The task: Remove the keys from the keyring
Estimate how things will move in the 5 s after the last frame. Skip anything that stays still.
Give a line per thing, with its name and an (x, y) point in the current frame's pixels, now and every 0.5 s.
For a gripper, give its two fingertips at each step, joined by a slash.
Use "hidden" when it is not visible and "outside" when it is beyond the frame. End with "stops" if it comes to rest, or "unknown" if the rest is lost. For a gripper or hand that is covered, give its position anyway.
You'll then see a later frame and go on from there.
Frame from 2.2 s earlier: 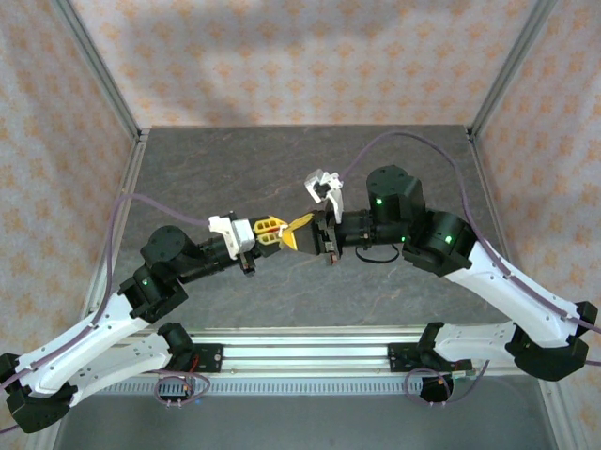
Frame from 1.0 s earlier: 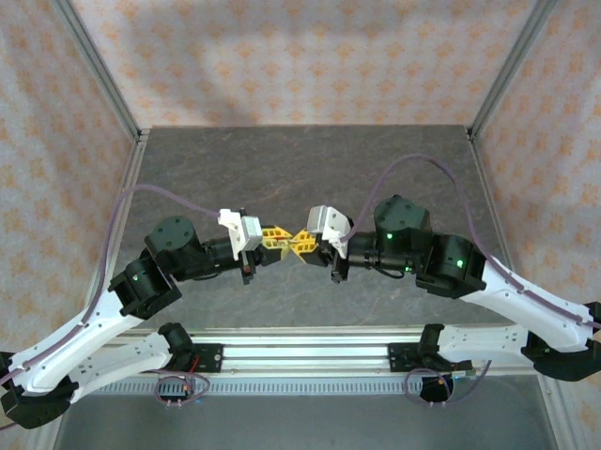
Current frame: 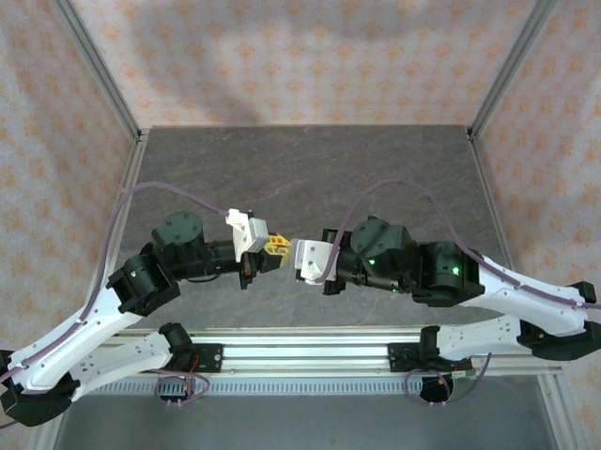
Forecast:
red key tag: (279, 246) (274, 242) (273, 240) (272, 239) (270, 237) (267, 235) (265, 234) hidden hidden hidden hidden
metal keyring: (289, 247) hidden hidden hidden hidden hidden hidden hidden hidden (310, 228) (311, 218)
robot's left gripper: (295, 247)/(295, 248) (291, 245)/(292, 245) (287, 238)/(287, 239) (286, 238)/(286, 239) (287, 242)/(287, 243) (284, 241)/(284, 241) (286, 240)/(286, 240) (287, 238)/(287, 239) (300, 235)/(300, 236) (307, 233)/(308, 233) (310, 222)/(311, 222)
robot's right gripper: (289, 257)/(289, 256) (284, 252)/(284, 252) (279, 245)/(279, 245) (278, 246)/(278, 245) (277, 248)/(277, 248) (273, 246)/(273, 246) (272, 249)/(272, 249) (272, 248)/(272, 248) (291, 244)/(294, 241) (318, 231)/(333, 221) (328, 226)/(338, 222)

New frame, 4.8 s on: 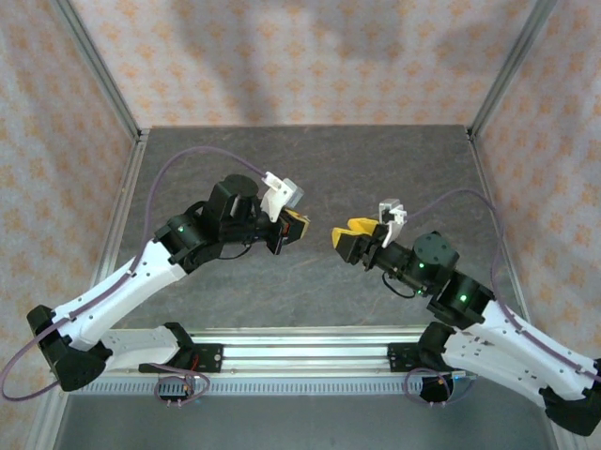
red key tag: hidden hidden hidden (311, 216) (310, 217) (307, 219) (310, 225) (328, 224) hidden (309, 223) (307, 219)
metal keyring: (307, 218) (317, 218) (321, 222) (319, 217) (319, 217) (317, 216) (321, 216) (321, 215) (317, 213) stops
silver key: hidden hidden (326, 226) (327, 222) (332, 221) (329, 220) (329, 219) (327, 216) (323, 215) stops
robot's left gripper: (307, 223)/(307, 224) (320, 226)/(320, 226) (326, 233)/(326, 233) (323, 230)/(323, 230) (322, 230)/(322, 230) (316, 227)/(317, 229) (308, 219)/(313, 230) (304, 226)/(312, 246) (312, 211)/(325, 234) (314, 201)/(326, 220) (317, 203)/(325, 216)
robot's right gripper: (333, 230)/(348, 223) (321, 232)/(325, 223) (322, 235)/(322, 226) (324, 230)/(325, 229) (330, 224)/(330, 224) (330, 221)/(330, 221) (330, 220)/(330, 220) (328, 216)/(328, 216) (323, 214)/(324, 214) stops

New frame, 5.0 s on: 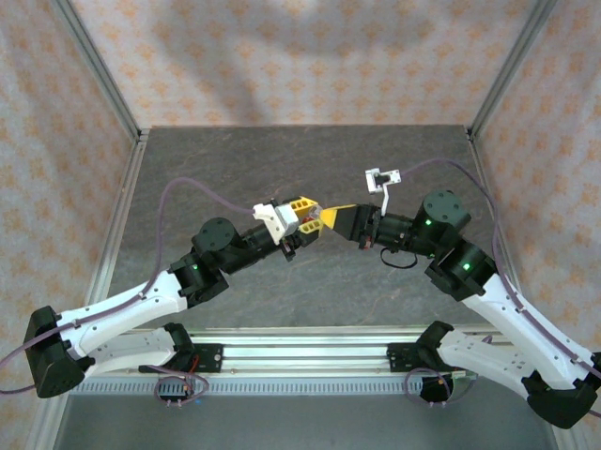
red key tag: (307, 219) (307, 217) (306, 214) (309, 217) hidden hidden hidden hidden hidden (284, 232) (287, 226)
metal keyring: (316, 212) (317, 211) (318, 211) (318, 217) (322, 229) (320, 236) (316, 236) (309, 233) (302, 228) (294, 224) (294, 217)
silver key: (322, 214) (323, 214) (324, 214) (325, 220) (330, 231) (329, 238) (323, 240) (316, 237) (310, 232) (303, 228) (304, 220)
robot's left gripper: (317, 203)/(325, 216) (319, 206)/(324, 214) (320, 209)/(321, 210) (321, 215)/(322, 216) (328, 226)/(328, 227) (327, 234)/(327, 235) (323, 237)/(323, 238) (313, 235)/(313, 235) (300, 221)/(308, 234) (294, 215)/(307, 238) (283, 216)/(298, 244)
robot's right gripper: (322, 214)/(322, 214) (322, 214)/(322, 214) (323, 214)/(323, 214) (326, 222)/(326, 222) (331, 234)/(331, 234) (326, 245)/(326, 244) (317, 244)/(317, 244) (303, 238)/(303, 237) (297, 233)/(297, 233) (297, 231)/(298, 230) (304, 223)/(304, 223)

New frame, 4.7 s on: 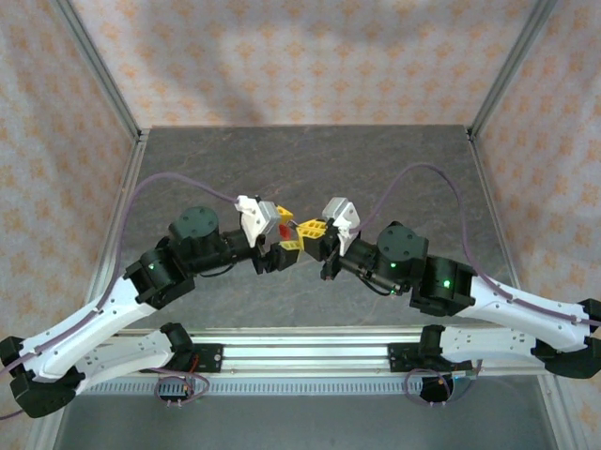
red key tag: (284, 232) (290, 222) (296, 213) (298, 208) (295, 208) (292, 211) (293, 215) (295, 217) (296, 217) (295, 215) (294, 210)
metal keyring: (291, 222) (297, 214) (302, 205) (305, 200) (301, 198) (300, 198) (301, 199) (305, 201) (306, 202) (304, 201) (302, 197)
silver key: (300, 226) (306, 215) (312, 205) (315, 200) (303, 200) hidden (303, 203) (311, 203) (315, 205) (313, 206) (309, 201)
robot's left gripper: (293, 216)/(306, 241) (273, 210)/(292, 240) (284, 187)/(294, 197) (301, 190)/(299, 197) (305, 191)/(300, 196) (306, 195)/(301, 198) (305, 196)/(304, 197) (306, 197)/(306, 197) (307, 195)/(306, 195) (306, 195)/(306, 195) (302, 185)/(302, 185)
robot's right gripper: (299, 228)/(299, 228) (315, 213)/(315, 213) (325, 199)/(325, 199) (316, 203)/(316, 203) (314, 203)/(314, 203) (312, 201)/(312, 201) (312, 201)/(312, 201) (317, 205)/(317, 205) (319, 209)/(319, 208) (316, 213)/(316, 213) (311, 210)/(315, 205)

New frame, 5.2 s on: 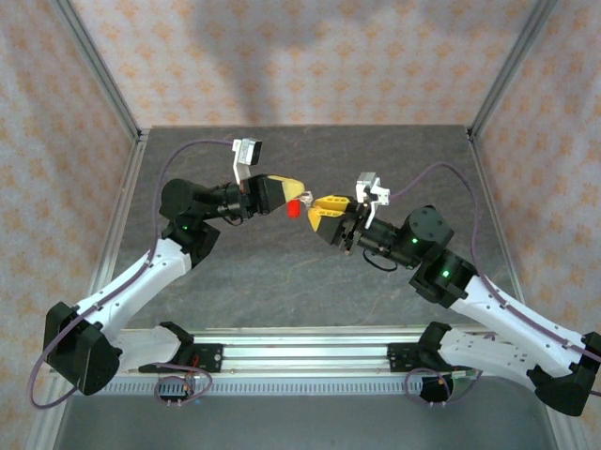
red key tag: (293, 208) (293, 209) (294, 207) (294, 210) (293, 210) (292, 207) (291, 206) (305, 212) (306, 227) stops
metal keyring: (301, 195) (301, 196) (301, 194) (302, 197) (301, 197) (299, 194) (298, 193) (305, 202) (310, 214) (311, 221) (311, 221)
silver key: (307, 200) (309, 198) (309, 196) (310, 201) (310, 200) (306, 197) (306, 195) (316, 206) (321, 217) stops
robot's left gripper: (303, 186)/(303, 186) (303, 187)/(303, 187) (302, 184)/(302, 184) (302, 187)/(302, 187) (301, 187)/(301, 187) (299, 182)/(299, 182) (298, 183)/(298, 184) (293, 191)/(292, 196) (301, 201)/(303, 210) (313, 213)/(314, 216) (311, 213)/(311, 213)
robot's right gripper: (310, 211)/(315, 203) (305, 204)/(309, 198) (305, 200)/(305, 200) (305, 205)/(305, 205) (305, 206)/(305, 205) (298, 205)/(301, 201) (300, 197)/(300, 197) (313, 209)/(314, 209) (320, 219)/(320, 219) (317, 226)/(317, 226) (318, 225)/(318, 225)

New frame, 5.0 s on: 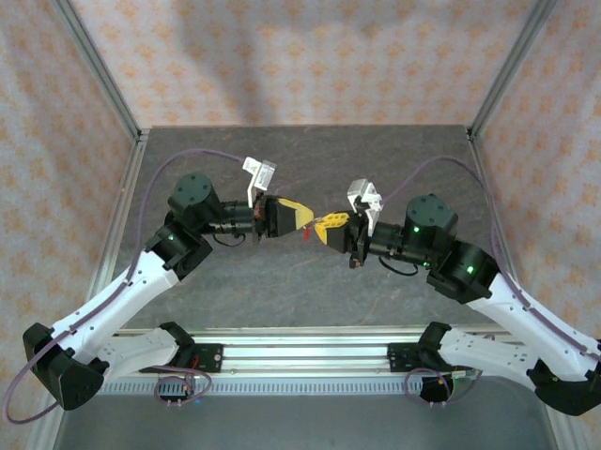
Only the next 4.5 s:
robot's left gripper: (311, 213)/(311, 213) (307, 207)/(307, 207) (292, 199)/(293, 205) (305, 206)/(308, 216) (307, 219)/(307, 224) (307, 221)/(307, 222) (305, 208)/(305, 208) (304, 201)/(305, 209) (310, 218)/(310, 222) (309, 222)/(309, 222)

